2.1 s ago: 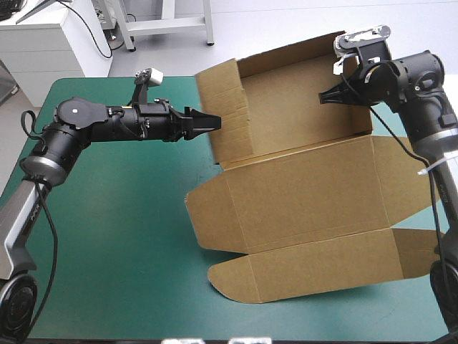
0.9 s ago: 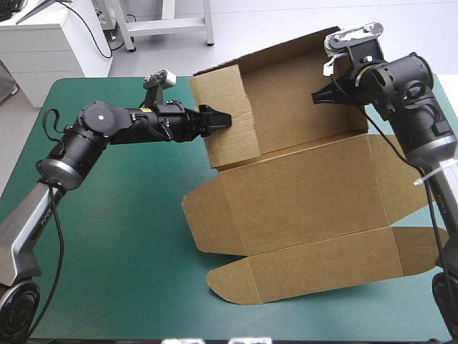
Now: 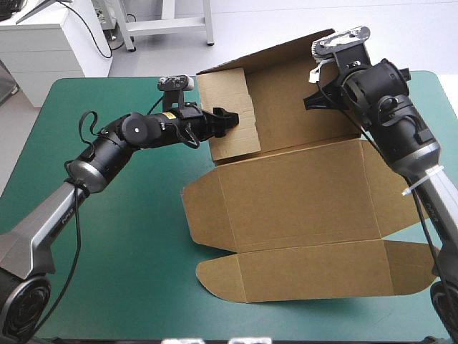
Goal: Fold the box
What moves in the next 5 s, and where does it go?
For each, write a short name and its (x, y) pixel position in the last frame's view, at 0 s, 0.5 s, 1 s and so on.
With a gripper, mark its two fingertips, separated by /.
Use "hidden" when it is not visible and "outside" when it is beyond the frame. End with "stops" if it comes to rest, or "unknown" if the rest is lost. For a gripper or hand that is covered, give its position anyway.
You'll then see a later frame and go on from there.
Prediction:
brown cardboard box: (298, 175) (301, 174) (303, 175) (306, 177) (310, 179) (319, 181) (317, 176) (310, 173) (294, 184) (278, 206) (269, 223)
left gripper: (238, 121)/(238, 115) (236, 116)/(235, 110) (229, 113)/(228, 108) (231, 115)/(231, 110) (237, 119)/(236, 114) (248, 125)/(246, 119) (241, 118)/(239, 113) (226, 114)/(227, 110) (211, 120)/(214, 118) (203, 136)/(207, 136) (200, 152)/(203, 152)
right gripper: (340, 101)/(346, 100) (344, 101)/(350, 100) (348, 103)/(354, 102) (354, 104)/(360, 104) (355, 104)/(361, 103) (357, 102)/(363, 101) (357, 98)/(364, 97) (356, 97)/(363, 95) (344, 109)/(351, 109) (328, 131)/(334, 131) (318, 152)/(324, 152)

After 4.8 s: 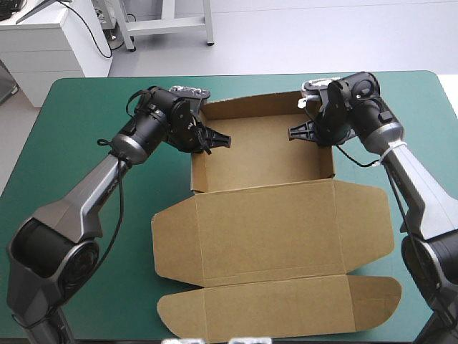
brown cardboard box: (270, 216) (267, 229) (265, 236) (263, 234) (263, 234) (263, 234) (275, 229) (292, 222) (329, 213) (374, 204) (399, 198)
left gripper: (199, 145)/(203, 145) (200, 159)/(204, 159) (201, 165)/(210, 167) (201, 151)/(218, 155) (191, 127)/(210, 133) (151, 182)/(165, 200) (124, 236)/(130, 252) (112, 266)/(111, 268) (107, 275)/(104, 272) (105, 273)/(102, 270) (103, 273)/(101, 270)
right gripper: (319, 143)/(325, 143) (316, 161)/(322, 161) (308, 174)/(323, 173) (295, 166)/(327, 162) (305, 149)/(337, 145) (308, 162)/(337, 158) (315, 162)/(336, 158) (331, 151)/(341, 149) (374, 147)/(377, 147) (429, 148)/(431, 149) outside

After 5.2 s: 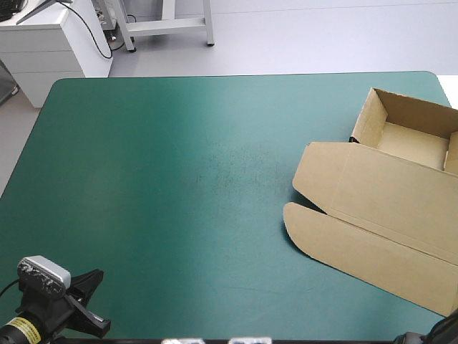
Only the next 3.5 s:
left gripper: (102, 273)/(99, 270) (102, 274)/(99, 271) (102, 267)/(99, 264) (102, 260)/(98, 257) (102, 253)/(98, 250) (110, 259)/(106, 257) (109, 263)/(105, 261) (108, 266)/(104, 263)
right gripper: outside (396, 131)/(403, 129) (388, 170)/(395, 168) (381, 210)/(387, 207) (374, 249)/(379, 247) (376, 252)/(381, 249) stops

